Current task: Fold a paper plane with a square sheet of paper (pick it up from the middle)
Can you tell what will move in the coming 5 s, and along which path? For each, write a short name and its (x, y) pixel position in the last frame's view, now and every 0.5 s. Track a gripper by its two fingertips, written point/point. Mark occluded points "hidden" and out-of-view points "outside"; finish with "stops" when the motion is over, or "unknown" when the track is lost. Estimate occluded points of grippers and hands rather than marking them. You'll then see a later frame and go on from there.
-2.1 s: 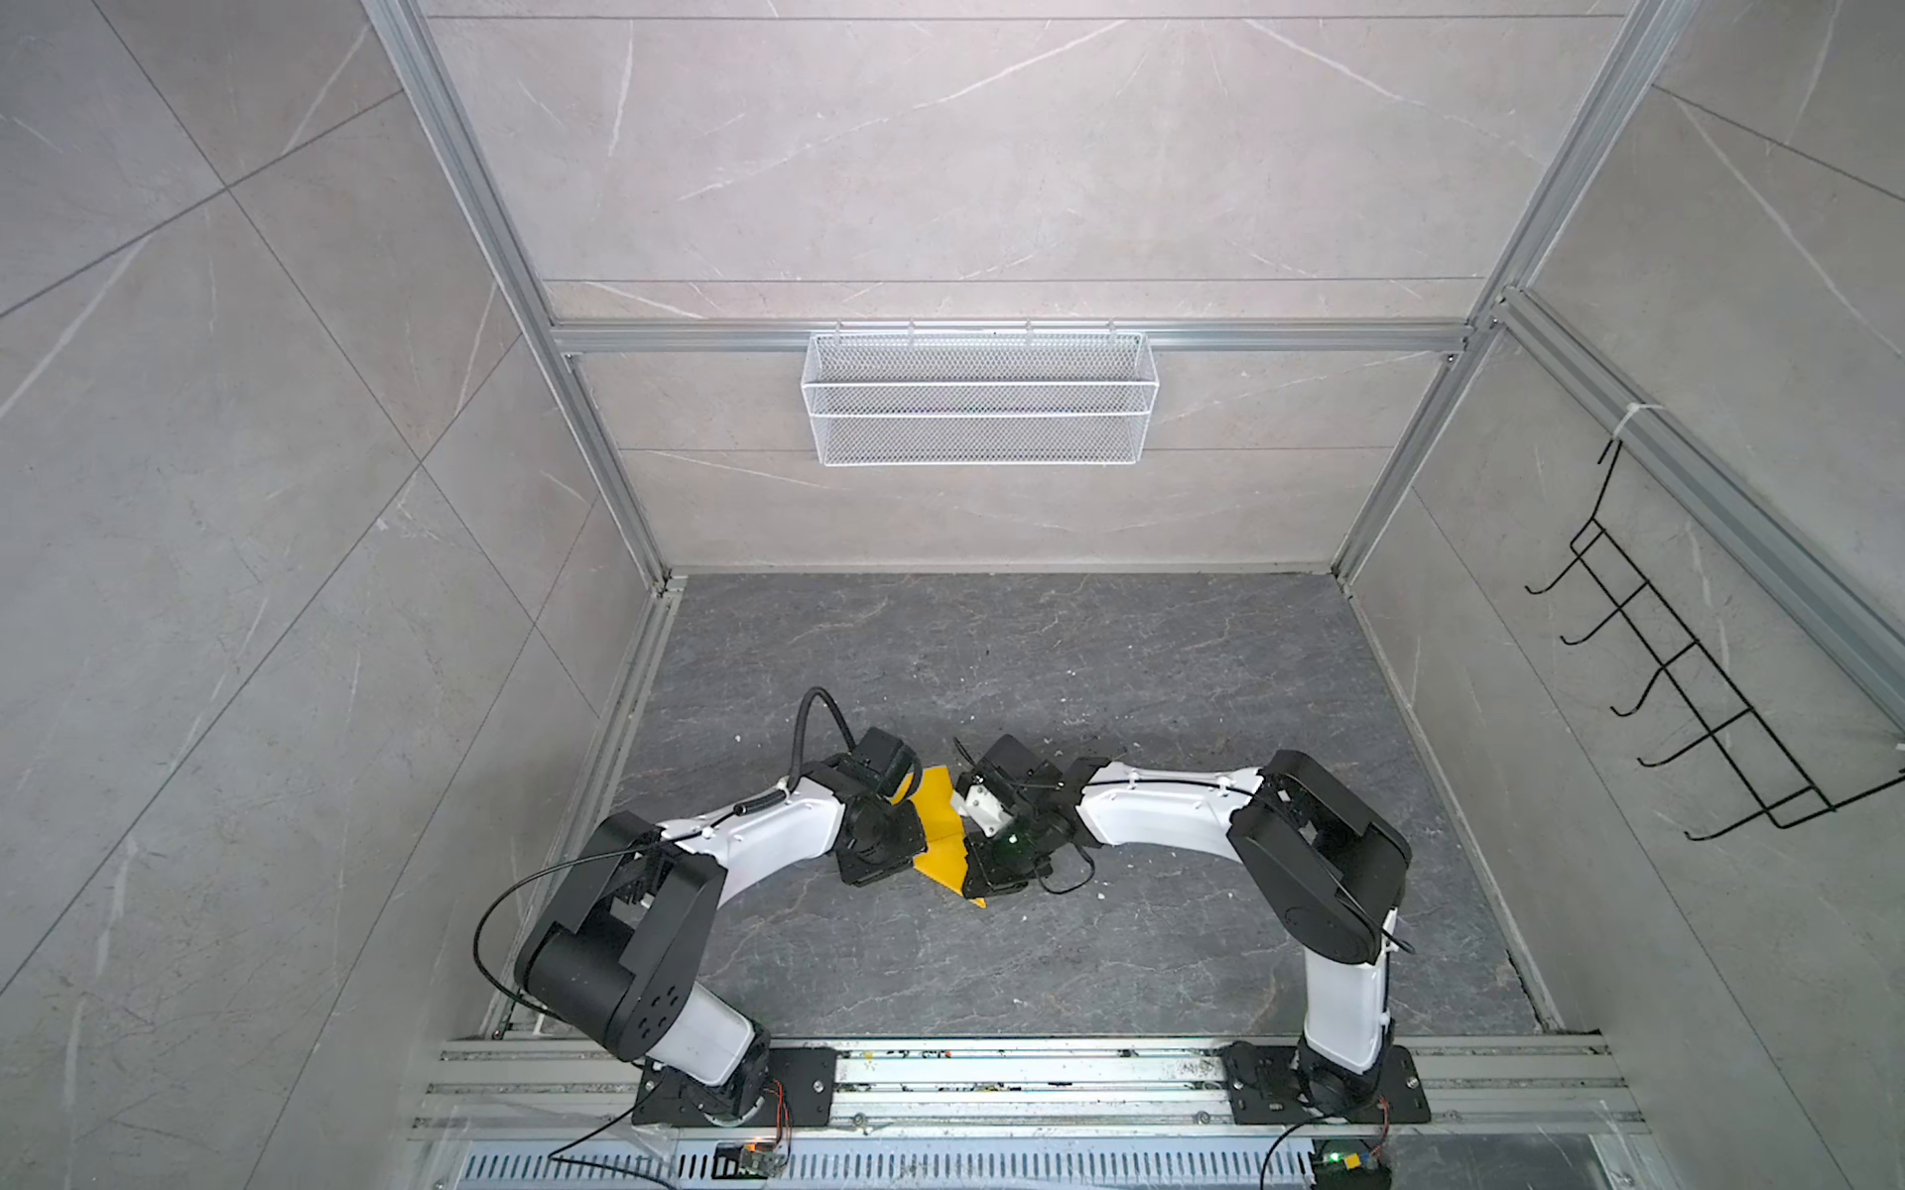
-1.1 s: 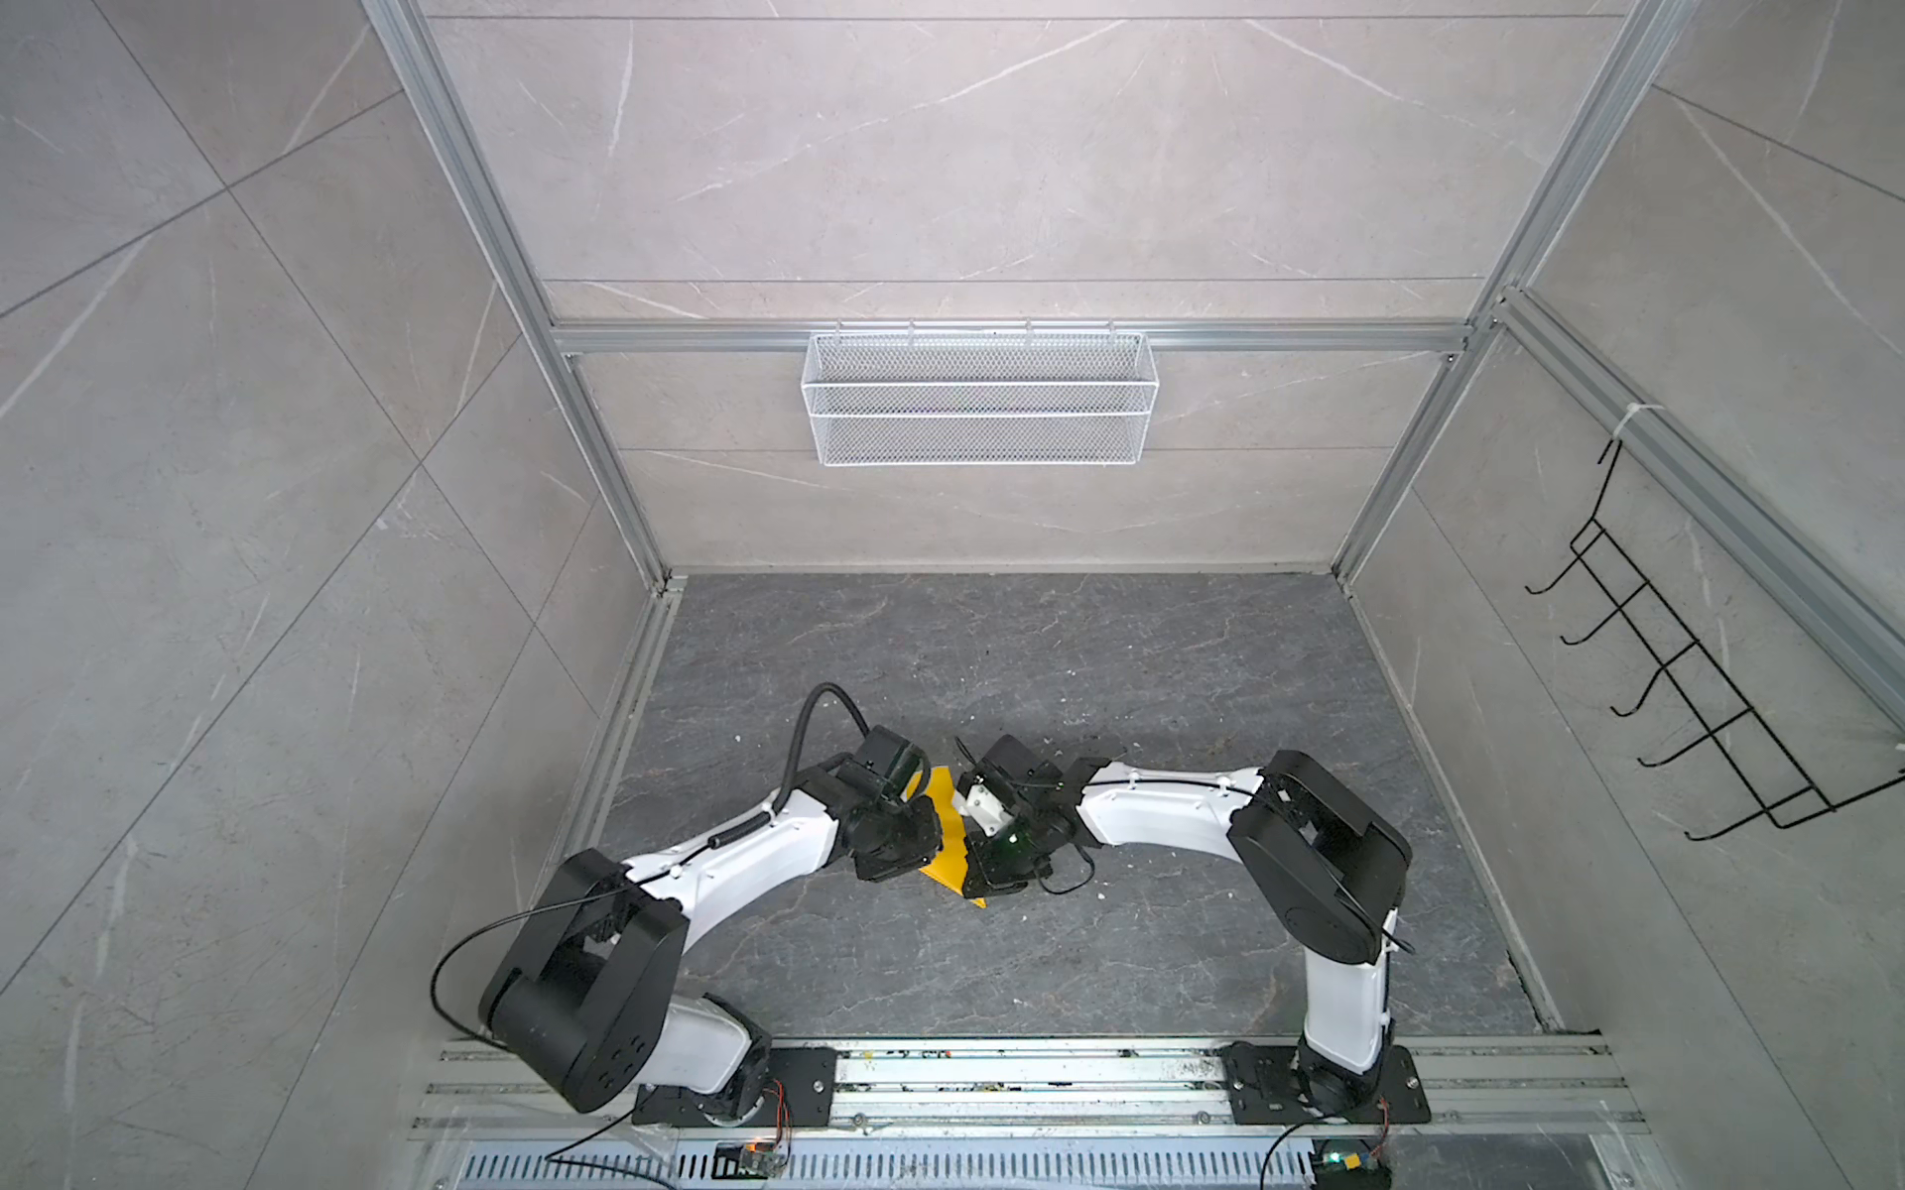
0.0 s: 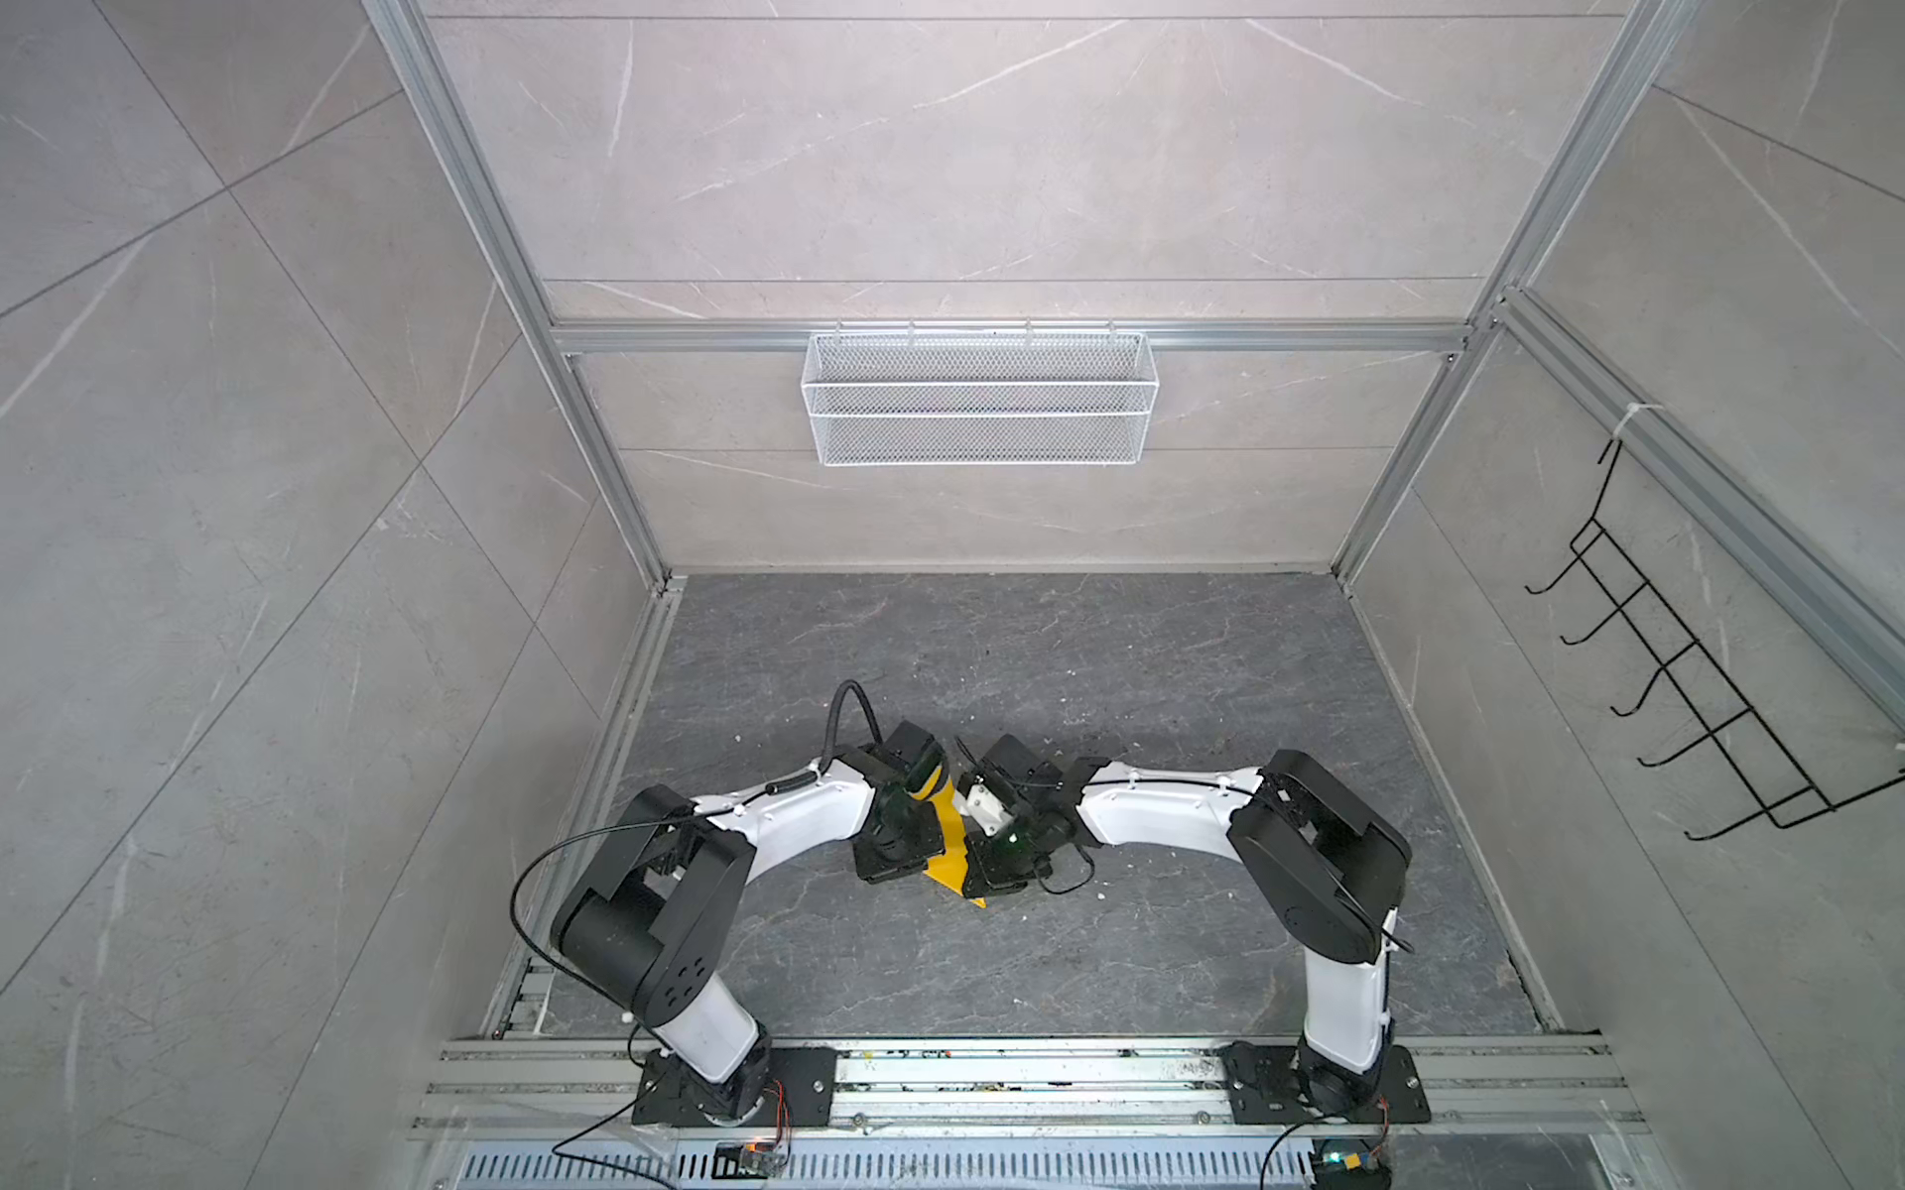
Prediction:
left gripper: (932, 848)/(938, 860) (933, 847)/(939, 859) (934, 846)/(940, 858) (935, 846)/(941, 858) (935, 850)/(941, 862) (935, 851)/(941, 863) (935, 848)/(941, 860) (935, 845)/(941, 857) (939, 812)/(945, 823) stops
right gripper: (964, 884)/(970, 895) (972, 883)/(978, 894) (979, 881)/(985, 893) (982, 880)/(988, 892) (965, 875)/(971, 887) (947, 869)/(952, 881) (959, 874)/(965, 886) (995, 884)/(1001, 896) (989, 856)/(995, 868) (980, 842)/(986, 853) (975, 835)/(980, 845)

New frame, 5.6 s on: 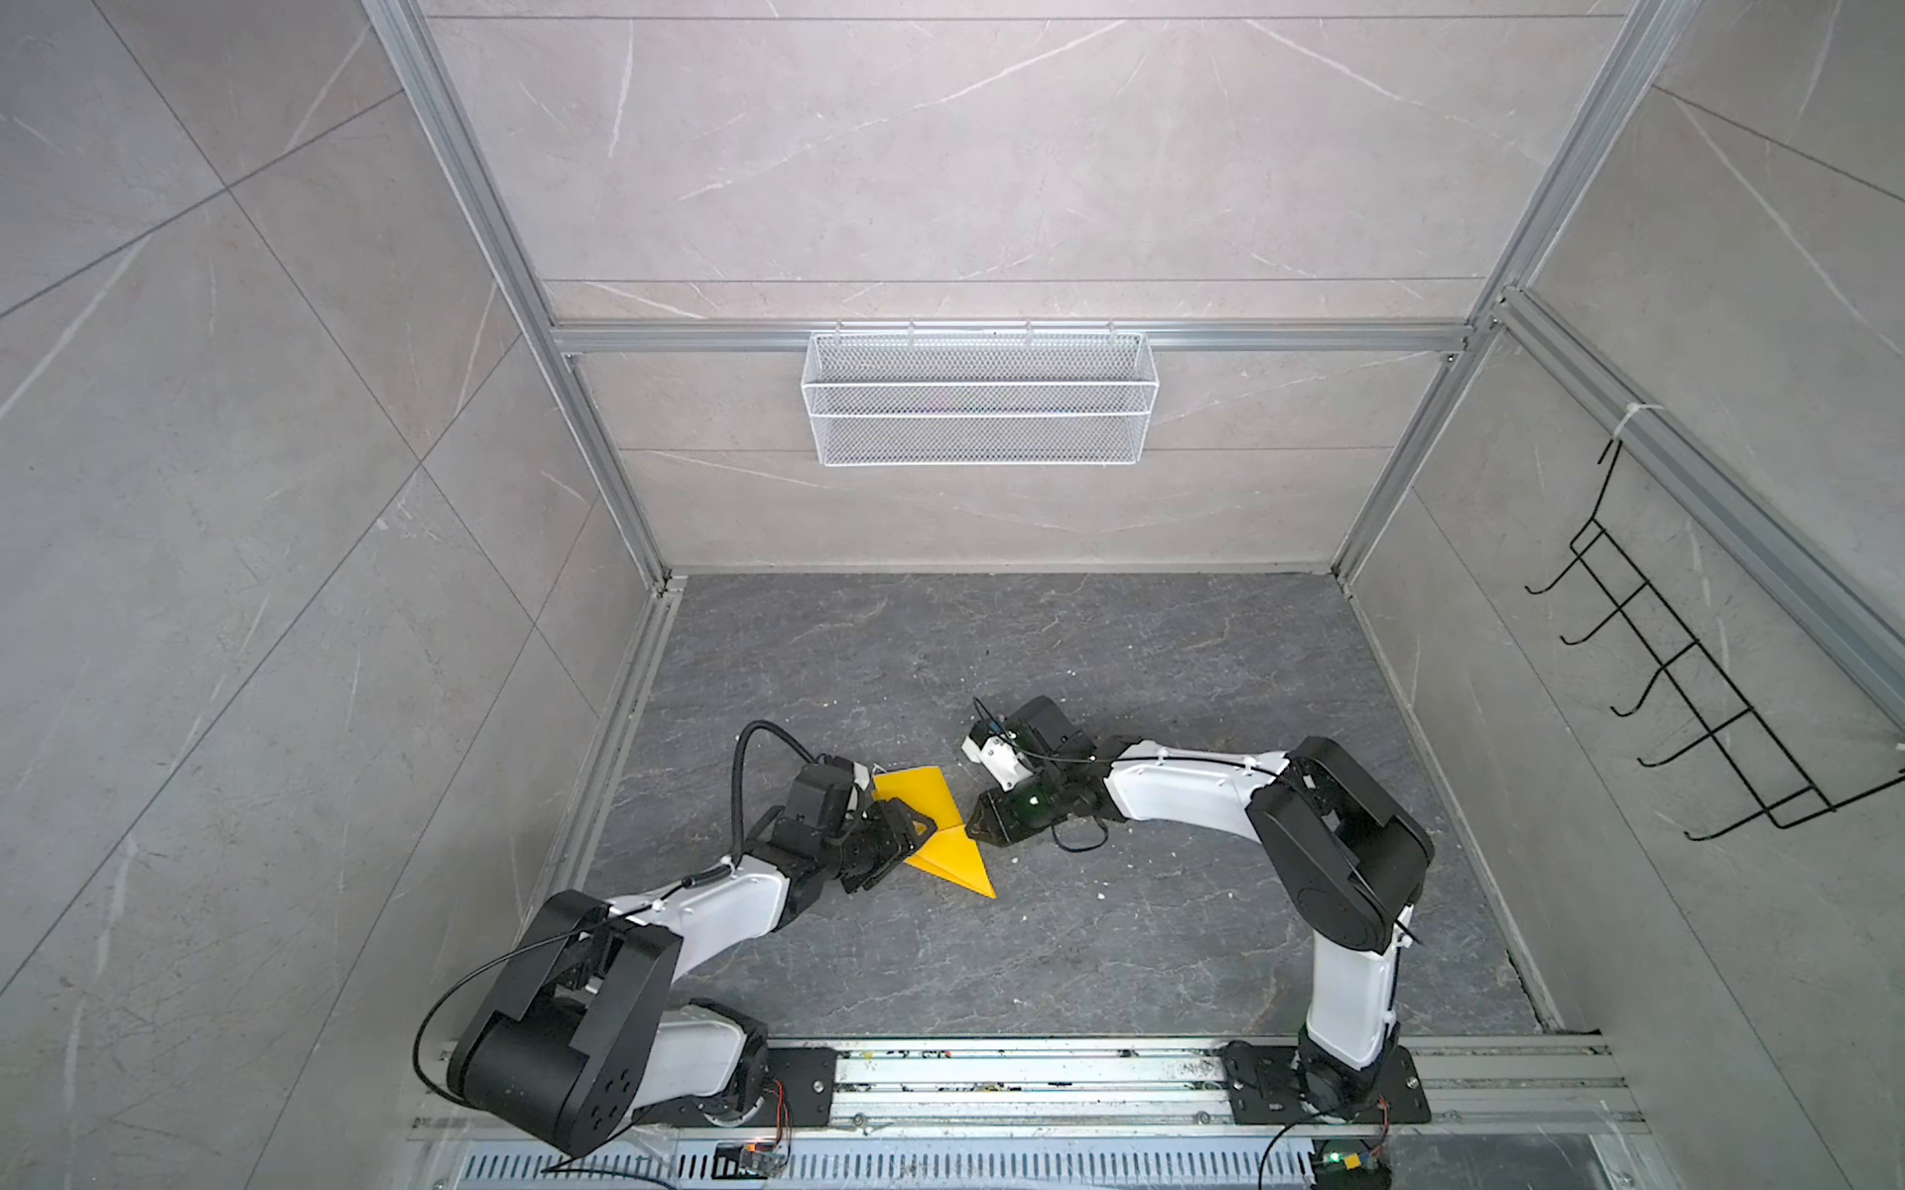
yellow paper sheet: (929, 824) (934, 822) (939, 815) (941, 800) (943, 785) (938, 788) (938, 791) (938, 794) (935, 797) (932, 797) (922, 807)
left gripper: (932, 821)/(932, 830) (932, 830)/(932, 839) (934, 825)/(934, 834) (941, 799)/(940, 808) (948, 773)/(945, 782) (941, 779)/(938, 788) (935, 791)/(935, 800) (935, 794)/(935, 803) (932, 797)/(932, 806) (927, 795)/(927, 804) (909, 771)/(895, 796)
right gripper: (967, 827)/(973, 836) (967, 829)/(973, 838) (973, 819)/(982, 833) (987, 793)/(1002, 818) (1000, 767)/(1023, 803) (1000, 812)/(1024, 854) (970, 845)/(994, 875) (958, 833)/(988, 866) stops

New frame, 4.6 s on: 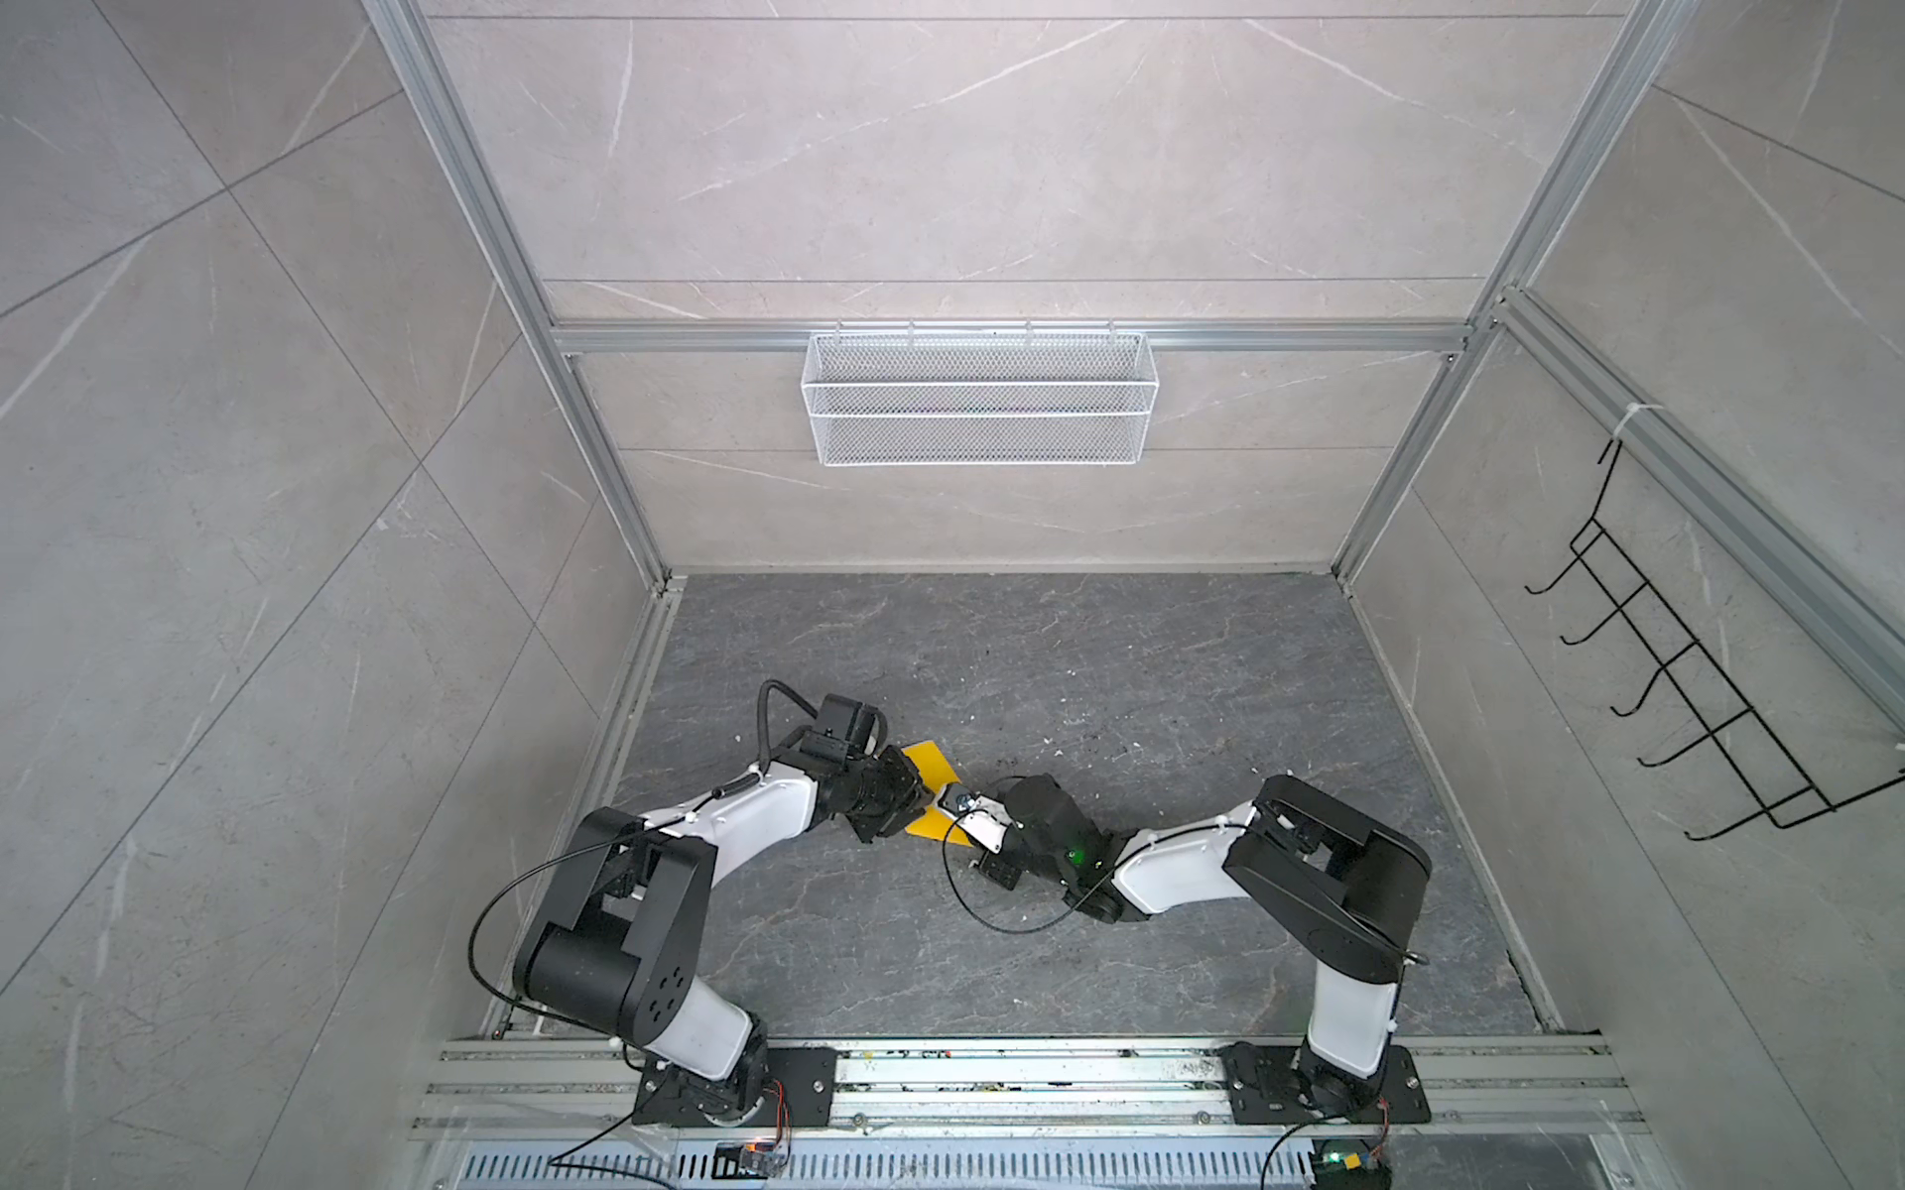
left gripper: (926, 794)/(926, 803) (905, 765)/(887, 794) (887, 798)/(874, 820) (889, 828)/(884, 840) (899, 831)/(896, 842) (896, 835)/(893, 844) (896, 836)/(893, 845) (896, 836)/(893, 845) (896, 836)/(893, 845) (903, 824)/(900, 833) (924, 807)/(919, 818)

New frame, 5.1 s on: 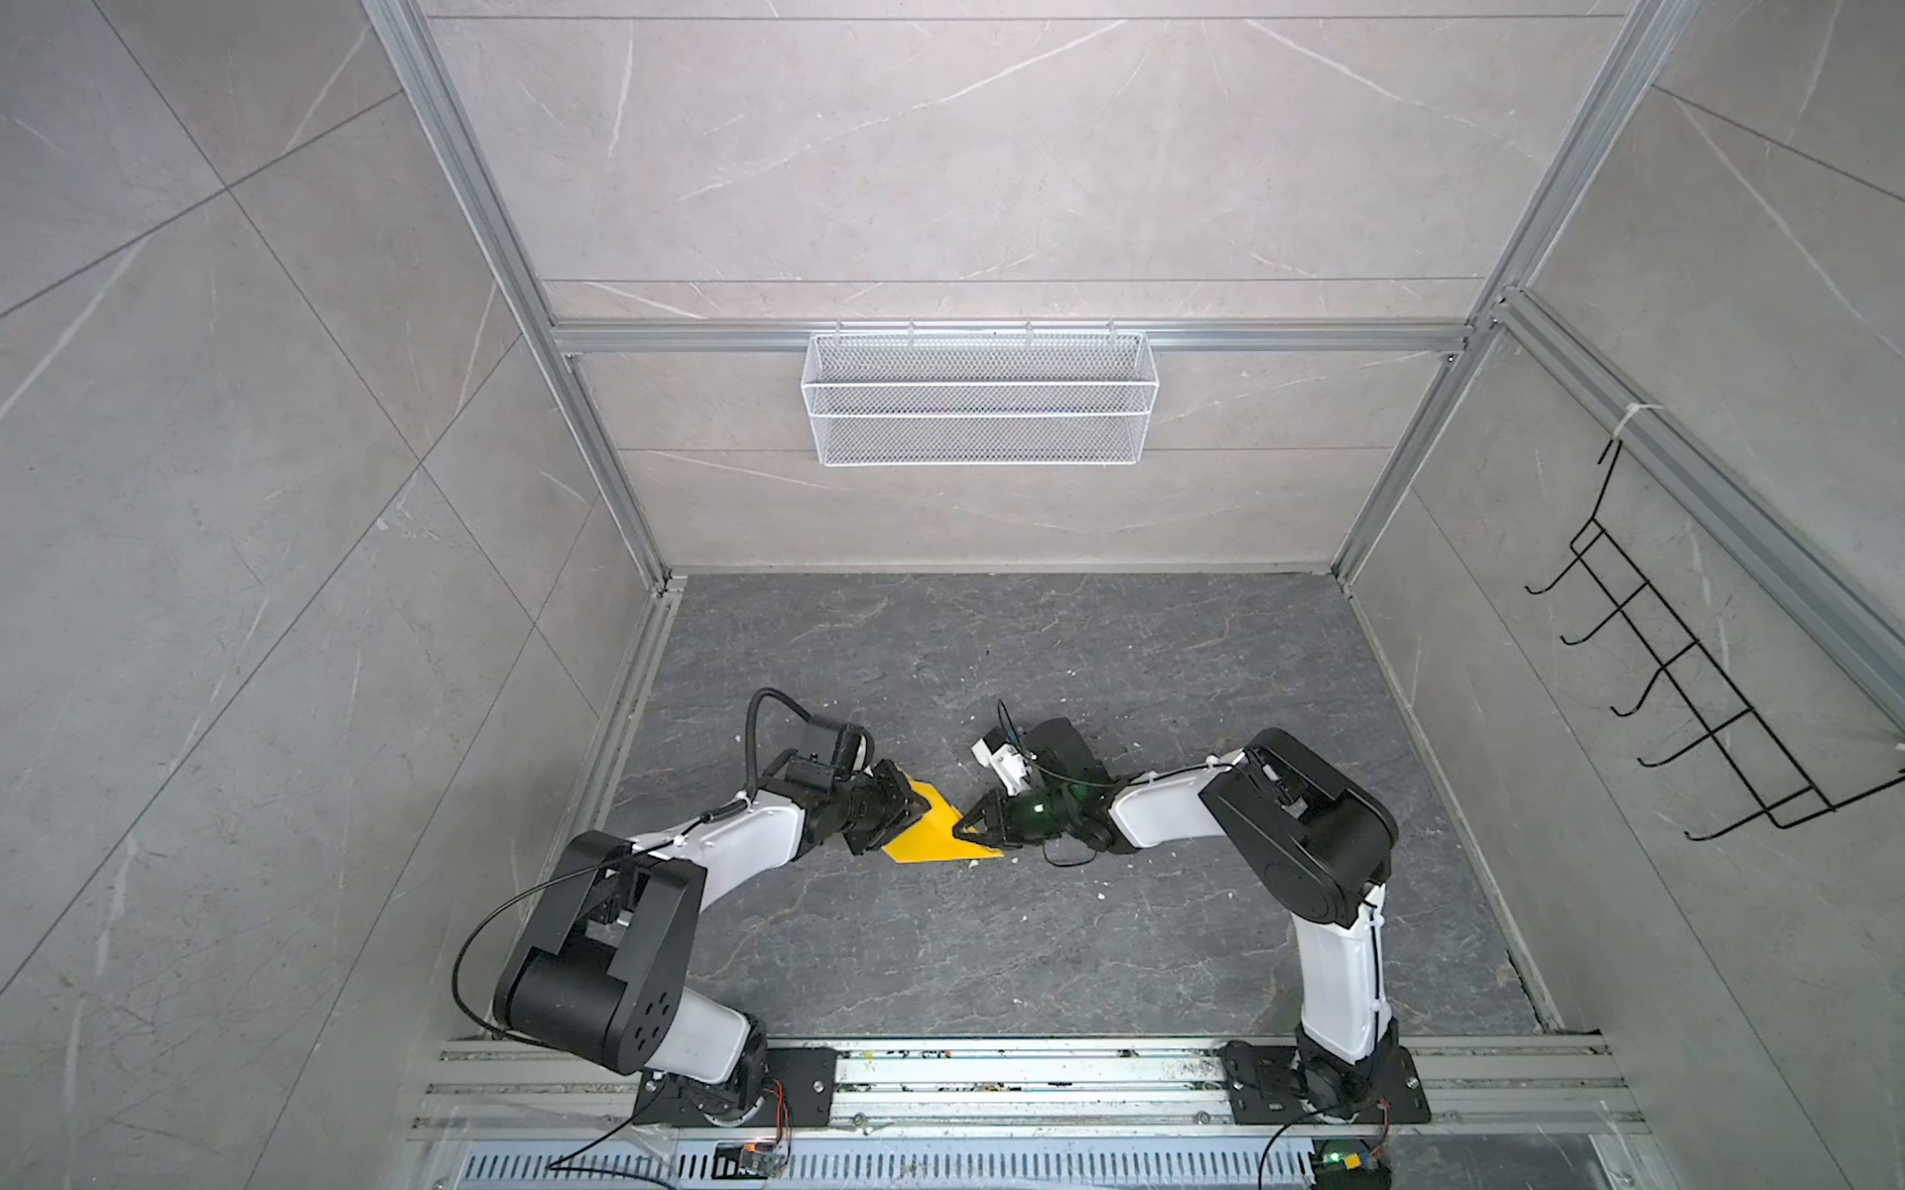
right gripper: (952, 830)/(964, 839) (952, 833)/(964, 842) (956, 836)/(967, 845) (966, 832)/(979, 848) (976, 836)/(994, 863) stops

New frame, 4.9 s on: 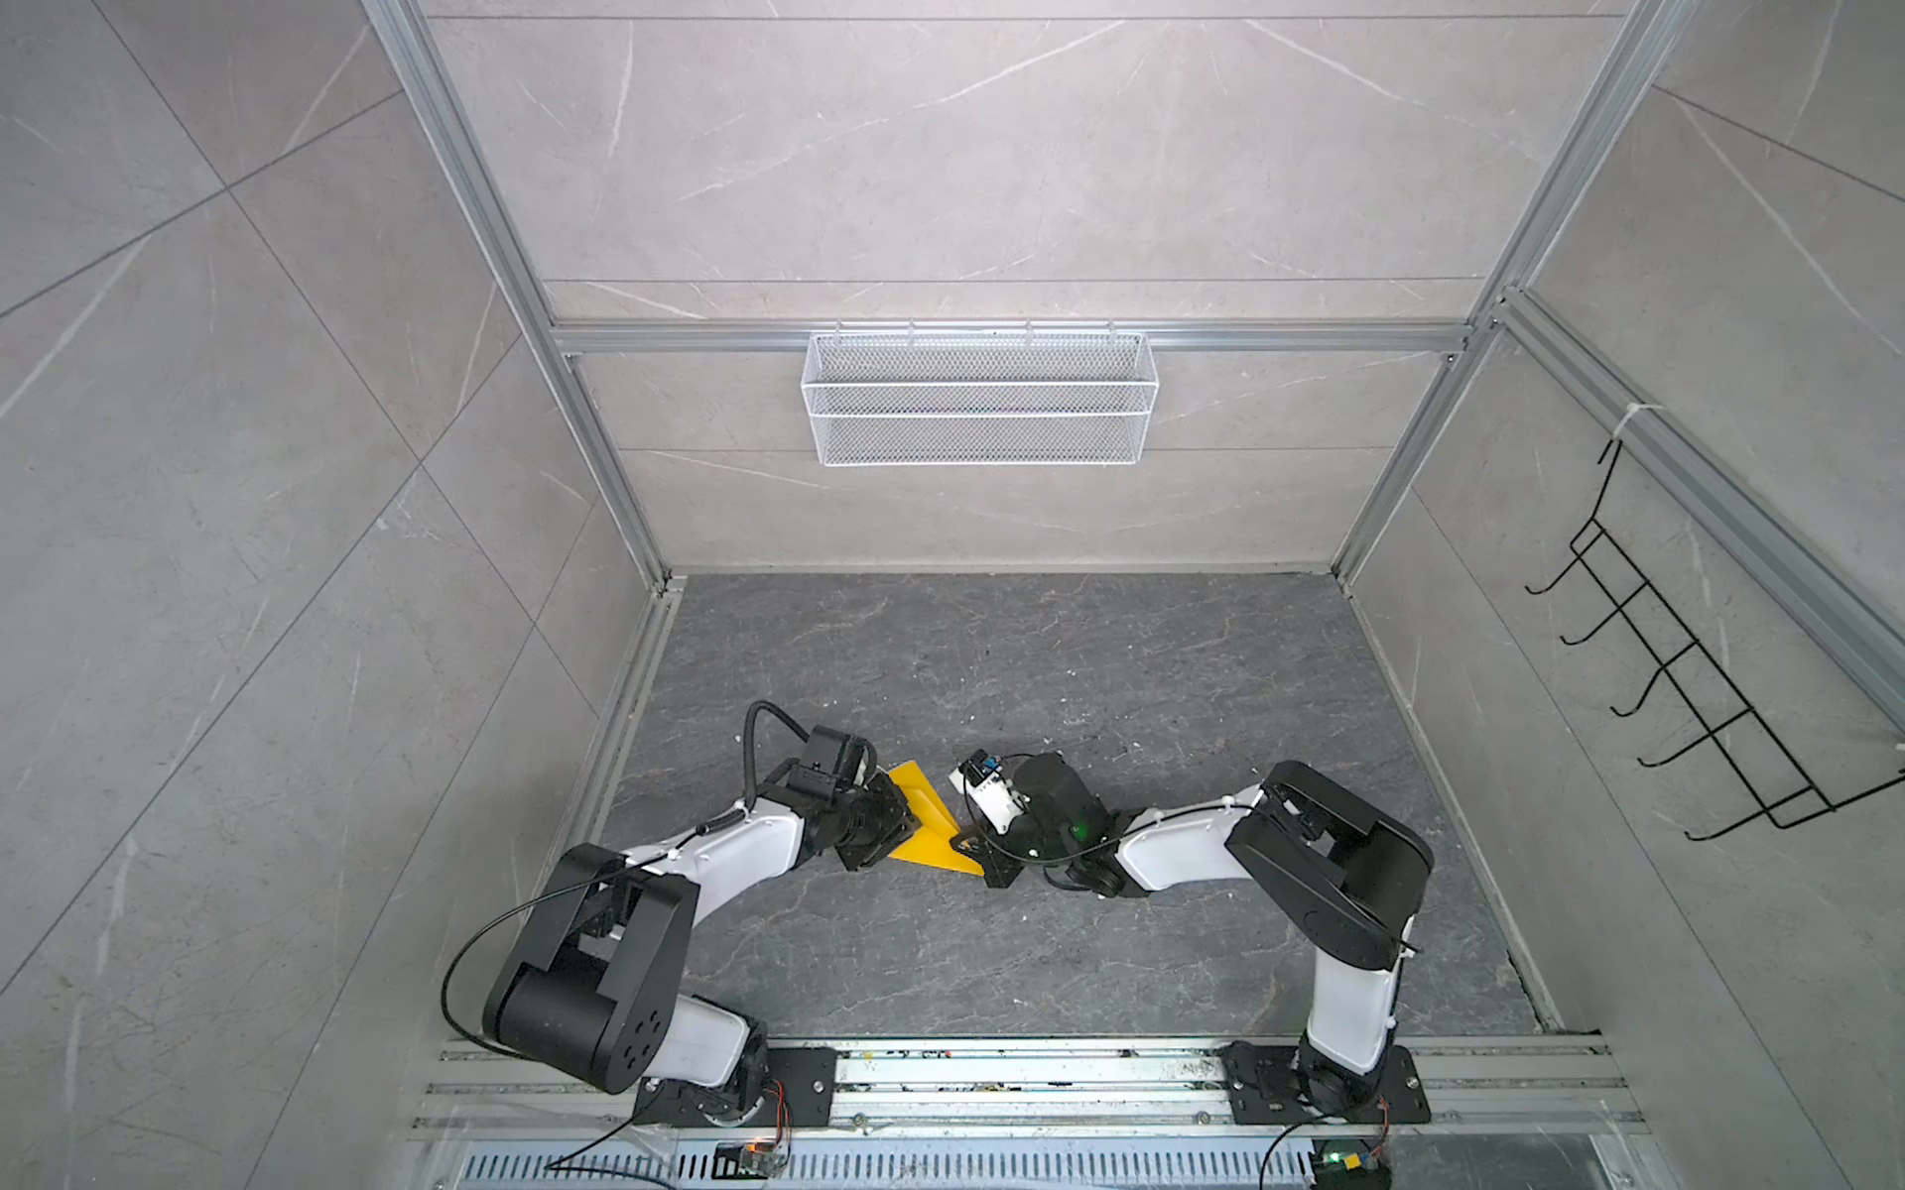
right gripper: (952, 842)/(982, 869) (947, 851)/(979, 872) (944, 848)/(970, 864) (941, 845)/(961, 857) (941, 845)/(952, 854) stops

